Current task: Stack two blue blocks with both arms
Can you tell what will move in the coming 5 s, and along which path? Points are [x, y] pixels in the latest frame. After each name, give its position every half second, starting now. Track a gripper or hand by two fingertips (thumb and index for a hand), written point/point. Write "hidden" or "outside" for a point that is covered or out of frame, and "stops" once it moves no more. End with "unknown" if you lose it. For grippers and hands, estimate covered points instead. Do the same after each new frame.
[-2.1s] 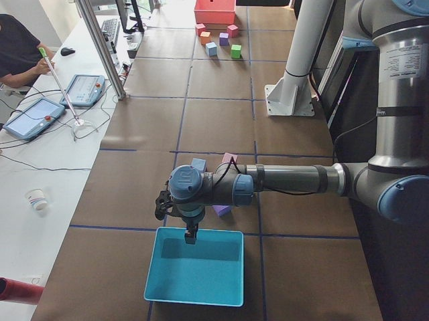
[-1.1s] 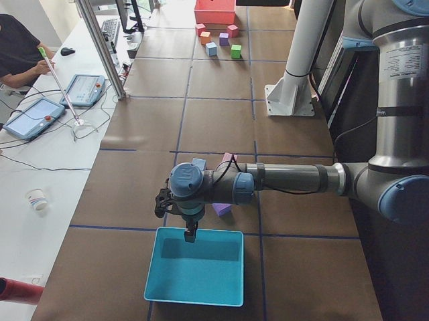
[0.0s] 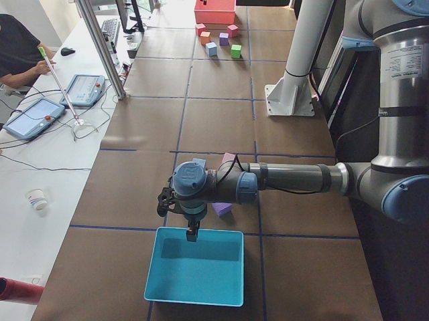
light blue block: [211, 49] [211, 49] [211, 49] [211, 49] [211, 49] [211, 49] [209, 53] [206, 61] [202, 70] [202, 83] [202, 93]
robot's right gripper: [203, 8]/[200, 4] [204, 26]/[201, 21] [208, 40]/[205, 34] [210, 47]/[207, 41] [210, 51]/[206, 45] [210, 52]/[207, 46] [210, 50]/[208, 47] [205, 52]/[204, 48] [200, 75]/[200, 70] [200, 92]/[200, 87] [200, 96]/[200, 91]

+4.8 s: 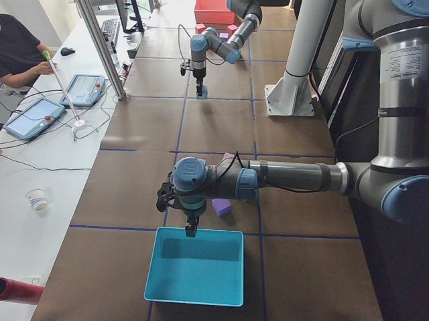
robot's left gripper: [194, 232]/[199, 207] [194, 231]/[199, 207] [194, 231]/[199, 207] [193, 230]/[198, 206] [189, 222]/[196, 199] [191, 177]/[198, 158] [200, 164]/[205, 147] [197, 169]/[201, 153] [197, 172]/[201, 157] [197, 173]/[201, 159] [199, 173]/[201, 163]
robot's right gripper: [200, 96]/[200, 90] [200, 97]/[201, 91] [200, 98]/[201, 88] [197, 90]/[199, 80] [198, 68]/[200, 58] [199, 41]/[199, 33] [200, 20]/[198, 13] [202, 8]/[199, 1] stops

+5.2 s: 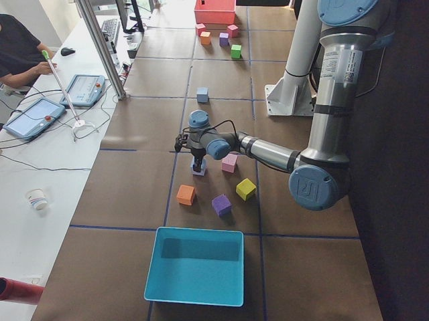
light blue block: [198, 167] [199, 136] [204, 107] [206, 91] [204, 86] stops
hand on the left: [50, 63]/[56, 66] [50, 63]/[56, 66] [49, 63]/[54, 67] [39, 52]/[42, 55] [22, 31]/[21, 30] [6, 10]/[0, 6] [12, 14]/[7, 12] [19, 20]/[15, 19] [28, 39]/[26, 40] [37, 59]/[37, 61] [42, 71]/[44, 74]
robot's left gripper: [199, 168]/[202, 159] [199, 136]/[201, 129] [208, 106]/[209, 99] [206, 92]/[206, 86] [205, 84]/[206, 78] [204, 86]/[204, 80] [202, 88]/[203, 82] [202, 88]/[203, 82] [200, 89]/[202, 80] [201, 83]/[203, 72] [205, 82]/[207, 71]
robot's right gripper: [202, 4]/outside [202, 2]/outside [202, 4]/outside [209, 4]/outside [214, 3]/outside stops

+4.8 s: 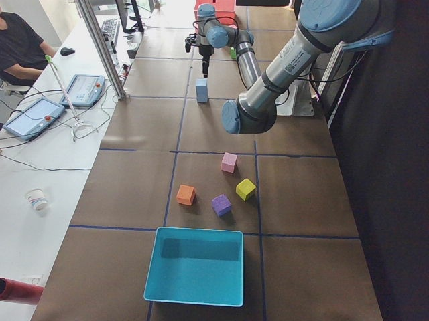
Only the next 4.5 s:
hand on the left: [43, 72]/[44, 74] [42, 71]/[44, 74] [41, 72]/[43, 75] [41, 73]/[43, 76] [38, 75]/[41, 77] [32, 78]/[37, 80] stops
hand on the right: [50, 55]/[51, 58] [50, 55]/[51, 58] [49, 55]/[50, 58] [48, 55]/[49, 59] [38, 62]/[40, 67] [16, 78]/[20, 86] [7, 78]/[8, 87] [1, 76]/[1, 86] [2, 73]/[0, 82] [2, 70]/[0, 80]
robot's left gripper: [205, 77]/[207, 67] [197, 97]/[201, 85] [178, 138]/[185, 123] [171, 205]/[179, 183] [189, 240]/[195, 216] [194, 245]/[200, 221] stops

